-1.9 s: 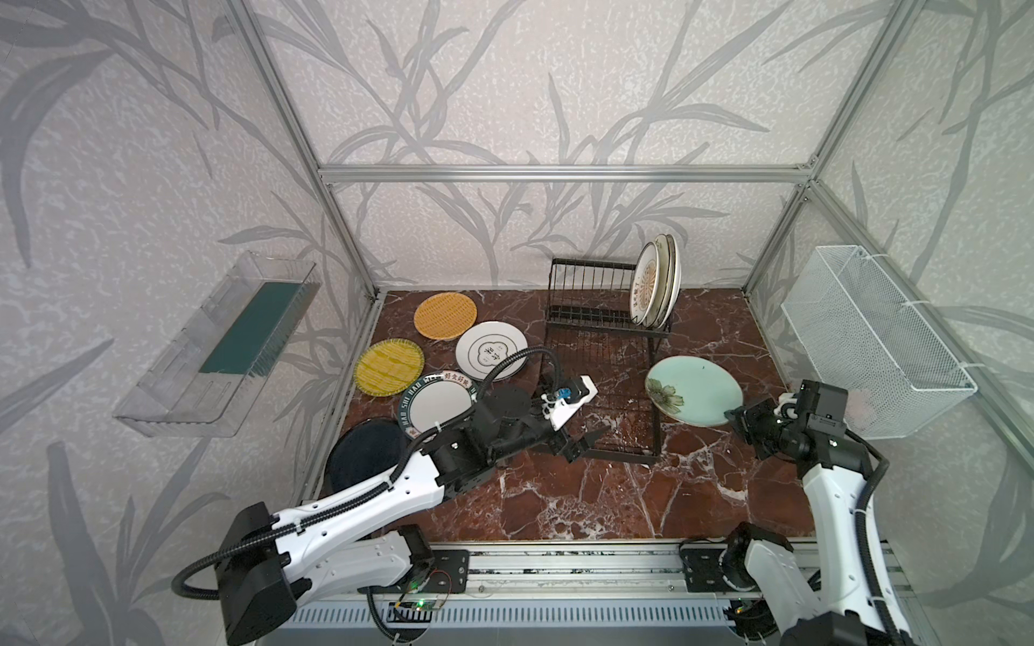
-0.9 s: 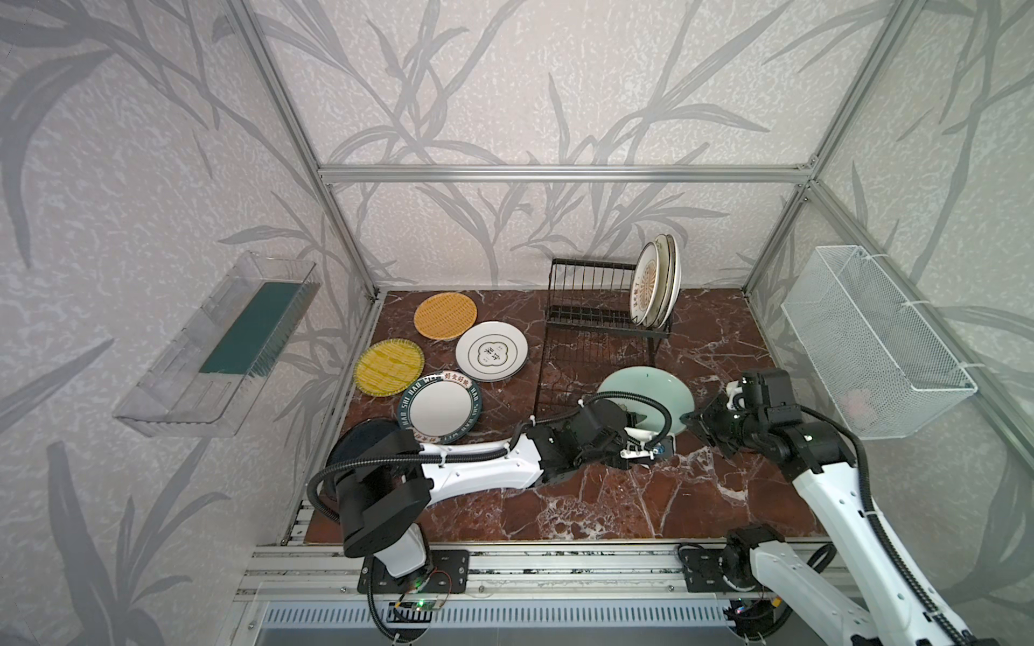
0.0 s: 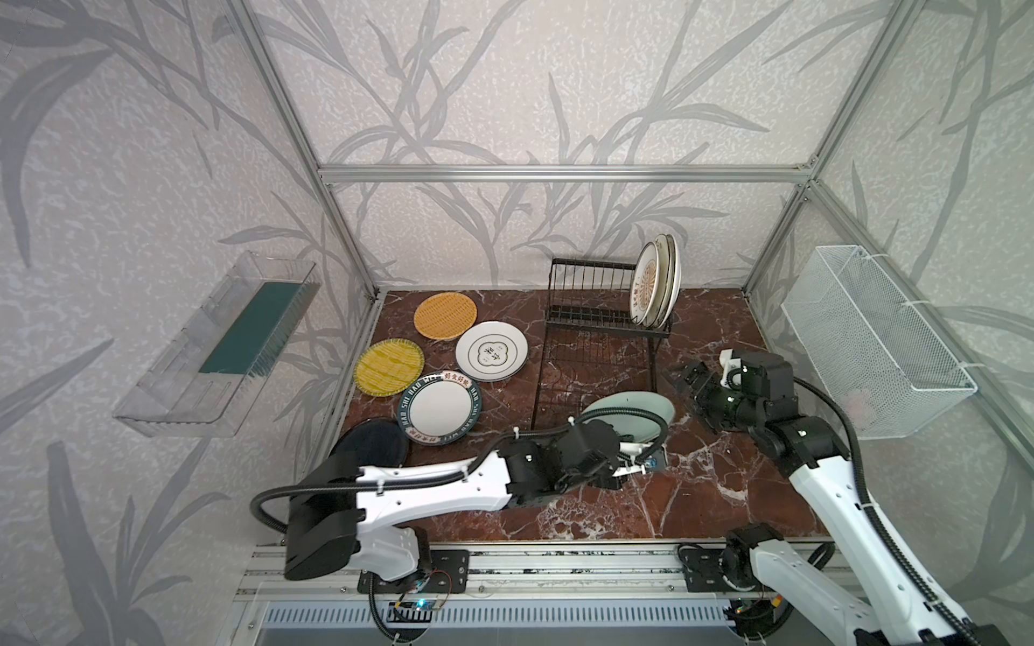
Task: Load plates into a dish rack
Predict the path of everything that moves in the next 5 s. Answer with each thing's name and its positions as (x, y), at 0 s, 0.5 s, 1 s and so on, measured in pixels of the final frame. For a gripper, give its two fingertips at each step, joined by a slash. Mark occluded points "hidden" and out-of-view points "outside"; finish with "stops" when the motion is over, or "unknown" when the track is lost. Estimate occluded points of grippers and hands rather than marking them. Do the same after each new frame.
pale green plate: (627, 418) (621, 331) (632, 267) (641, 266) (632, 266) (634, 269) stops
robot's left gripper: (631, 438)/(631, 444) (602, 383)/(607, 388) (641, 263)/(647, 265) (644, 256)/(649, 257) (644, 249)/(649, 250) (645, 256)/(650, 256) (643, 260)/(648, 260) (643, 264)/(648, 264) (643, 256)/(655, 257) (637, 240)/(663, 242) (552, 280)/(600, 288)
robot's right gripper: (662, 372)/(685, 402) (667, 358)/(694, 372) (682, 364)/(711, 370) (669, 379)/(696, 384) (658, 384)/(680, 392) (657, 382)/(680, 391) (657, 382)/(680, 391) (657, 384)/(680, 393) (657, 385)/(680, 394) (660, 388)/(687, 397) (651, 400)/(682, 408)

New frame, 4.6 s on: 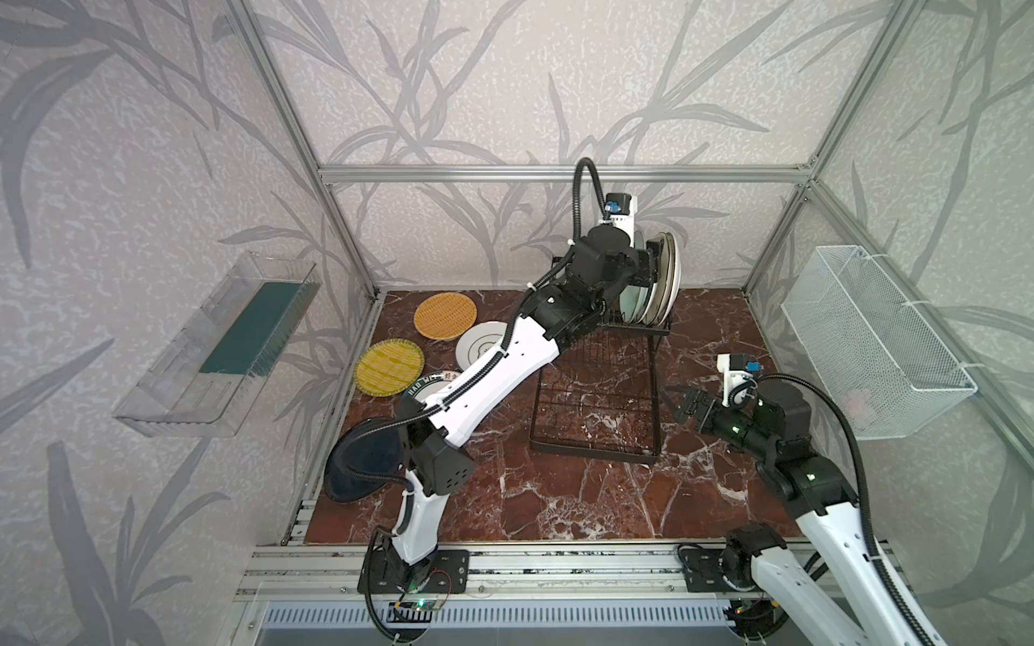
pale green plate: (635, 275) (635, 275) (635, 275) (635, 275) (629, 271) (622, 266) stops
robot's left gripper: (628, 236)/(663, 239) (522, 303)/(569, 309) (517, 392)/(549, 395) (525, 401)/(547, 402) (534, 402)/(542, 402) (534, 403)/(536, 403) (536, 396)/(537, 395) (534, 390)/(549, 386) (510, 376)/(538, 365) (506, 382)/(517, 359) (507, 377)/(509, 359)
robot's right gripper: (660, 389)/(688, 397) (646, 406)/(677, 414) (633, 405)/(664, 411) (628, 399)/(658, 405) (622, 386)/(652, 393) (618, 376)/(648, 384) (614, 358)/(642, 366) (621, 349)/(650, 358) (634, 349)/(665, 359) (644, 347)/(671, 358) (641, 356)/(665, 367)

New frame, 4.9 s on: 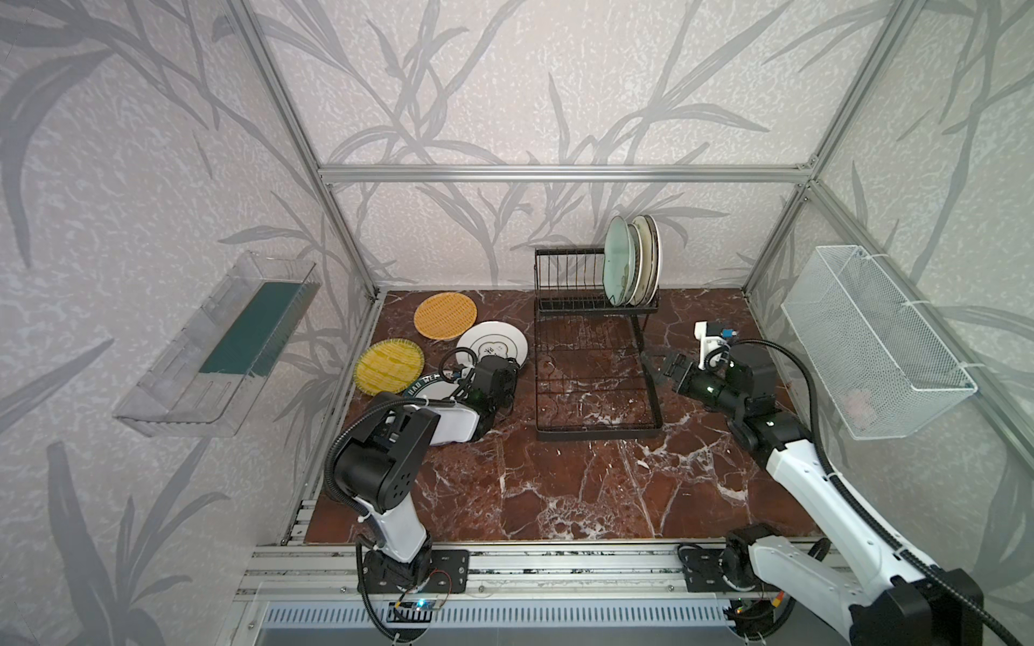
white plate with black emblem: (491, 350) (491, 348) (491, 347) (491, 347) (495, 345) (484, 334) (467, 319) (471, 339) (531, 371) (575, 380) (588, 374)
robot's left gripper: (508, 378)/(511, 359) (503, 378)/(503, 360) (500, 382)/(500, 364) (500, 379)/(500, 369) (501, 373)/(501, 371) (498, 369)/(498, 368) (476, 346)/(476, 345) (450, 372)/(450, 371) (502, 404)/(503, 403) (554, 406)/(554, 405) (558, 401)/(558, 400)
robot's right gripper: (642, 354)/(666, 365) (641, 357)/(664, 367) (640, 362)/(663, 373) (641, 362)/(664, 374) (642, 363)/(665, 375) (643, 364)/(666, 376) (642, 366)/(665, 376) (638, 369)/(662, 375) (626, 377)/(648, 380) (612, 380)/(628, 383) (618, 377)/(624, 379)

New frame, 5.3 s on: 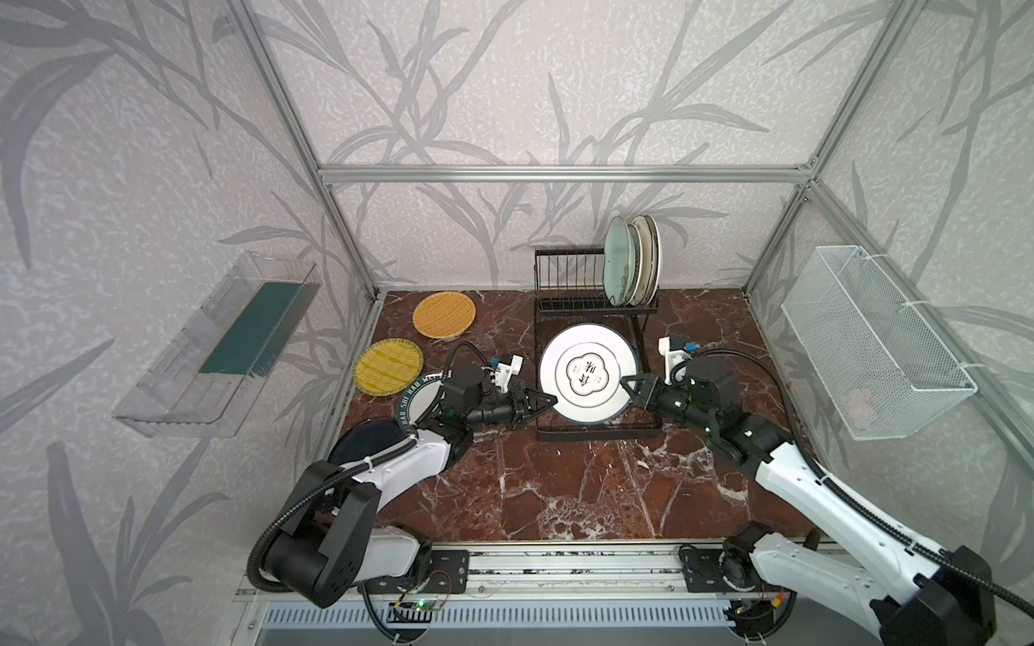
white plate with black emblem: (588, 373) (591, 357) (593, 311) (589, 247) (585, 231) (598, 240) (601, 246) (603, 252) (605, 256) stops
robot's left gripper: (556, 402)/(557, 401) (515, 405)/(539, 391) (477, 367)/(512, 365) (470, 374)/(508, 375) stops
robot's right gripper: (620, 380)/(622, 381) (625, 367)/(628, 368) (628, 325)/(632, 326) (621, 257)/(626, 258) (611, 242)/(615, 242) (619, 240)/(622, 240) (615, 247)/(619, 247) (618, 247)/(622, 246) (617, 256)/(621, 256) (614, 262)/(618, 262) (608, 263)/(623, 263)

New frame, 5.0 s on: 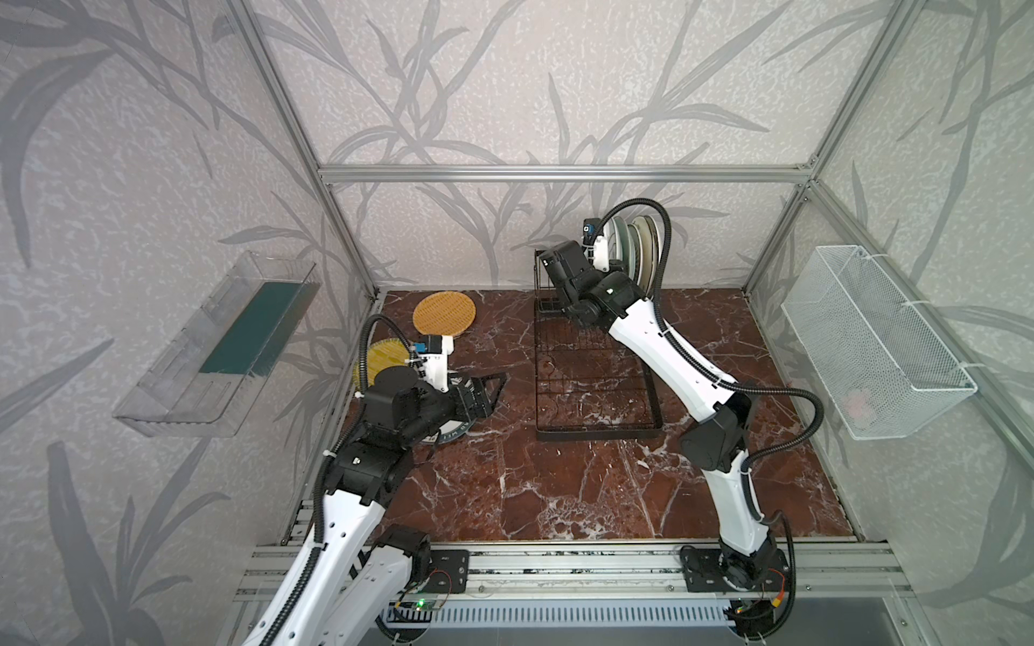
robot's left gripper: (469, 375)/(504, 376) (468, 374)/(503, 374) (471, 379)/(504, 371) (475, 371)/(491, 346) (455, 359)/(459, 336) (445, 343)/(445, 324) (443, 344)/(442, 324) (443, 341)/(442, 324) (441, 337)/(441, 331) (440, 331)/(440, 329) (442, 328)/(442, 327)
robot's right gripper: (608, 263)/(622, 263) (595, 260)/(628, 259) (588, 293)/(641, 280) (588, 362)/(631, 342) (575, 404)/(608, 383) (576, 409)/(608, 389) (579, 411)/(611, 393) (585, 410)/(617, 393) (588, 409)/(621, 392) stops

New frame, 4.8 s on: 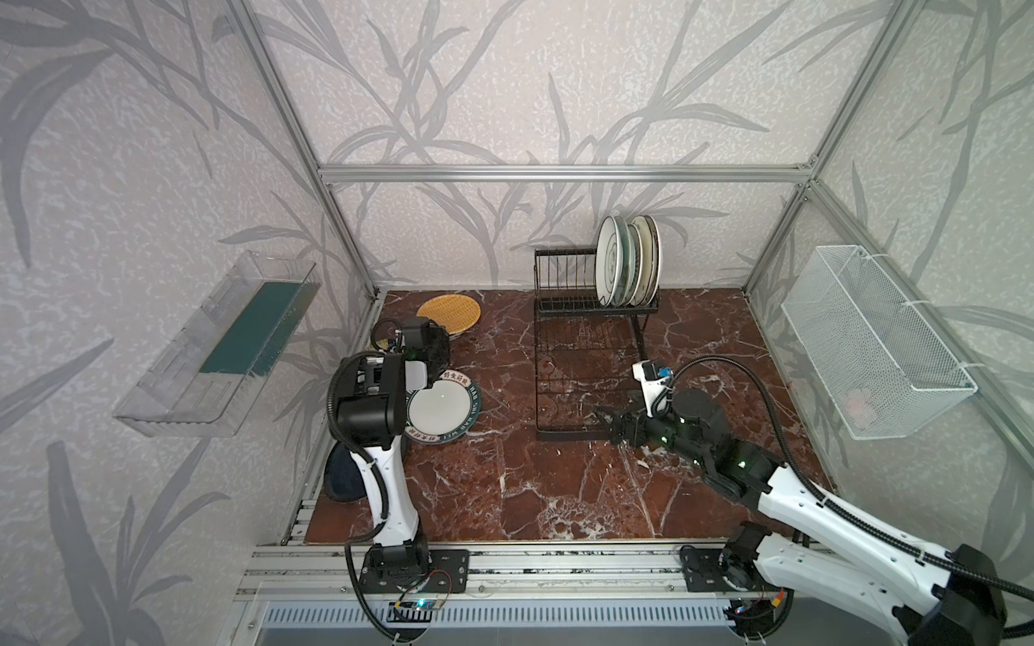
orange woven plate: (449, 315) (455, 307) (466, 333) (501, 366) (563, 396) (577, 392) (583, 388) (589, 363) (590, 329) (587, 294) (584, 259)
robot's left gripper: (442, 331)/(442, 329) (446, 327)/(446, 325) (445, 357)/(445, 355) (477, 393)/(477, 391) (534, 412)/(535, 411) (546, 404)/(547, 403) (550, 400)/(550, 399) (520, 391)/(532, 378) (479, 353)/(505, 355) (474, 370)/(504, 377) (471, 370)/(502, 376)
robot's right gripper: (595, 408)/(629, 394) (603, 399)/(636, 388) (600, 378)/(629, 373) (596, 374)/(623, 372) (605, 377)/(625, 380) (608, 387)/(616, 390) (609, 392)/(610, 394) (624, 367)/(626, 367) (616, 322)/(619, 322) (596, 258)/(600, 258) (593, 250)/(597, 250)

